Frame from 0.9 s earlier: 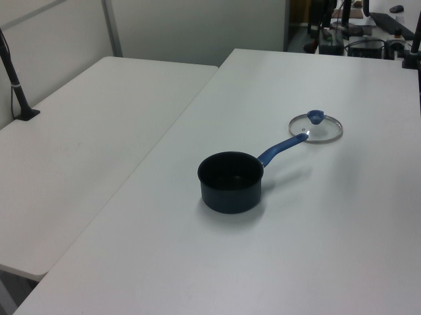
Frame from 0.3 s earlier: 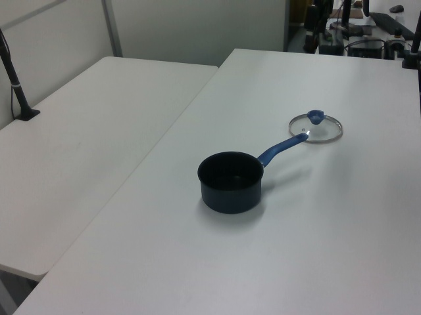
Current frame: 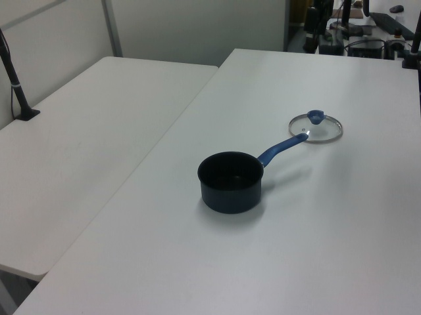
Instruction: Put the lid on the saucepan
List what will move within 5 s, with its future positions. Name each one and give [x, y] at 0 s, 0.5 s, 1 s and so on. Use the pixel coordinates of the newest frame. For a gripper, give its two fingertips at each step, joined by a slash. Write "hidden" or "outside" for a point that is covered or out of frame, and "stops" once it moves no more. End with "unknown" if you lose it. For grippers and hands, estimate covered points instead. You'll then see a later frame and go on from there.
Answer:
glass lid with blue knob: [316, 127] [316, 127] [316, 127] [316, 128] [316, 128] [317, 114] [292, 95] [252, 134] [227, 163] [223, 169] [227, 169]
robot gripper: [314, 41]/[309, 53] [313, 37]/[327, 49] [325, 79]/[338, 93] [318, 99]/[329, 112] [311, 115]/[319, 126] [311, 102]/[317, 111] [291, 82]/[290, 91] [252, 120]/[248, 130] [227, 148]/[222, 158] [224, 153]/[218, 165] [228, 154]/[221, 166]

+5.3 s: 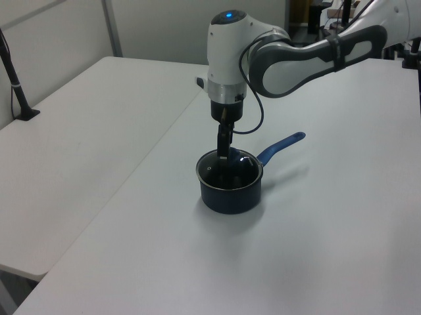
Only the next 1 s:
robot gripper: [229, 153]/[223, 167] [252, 87]/[247, 101] [301, 46]/[311, 53]

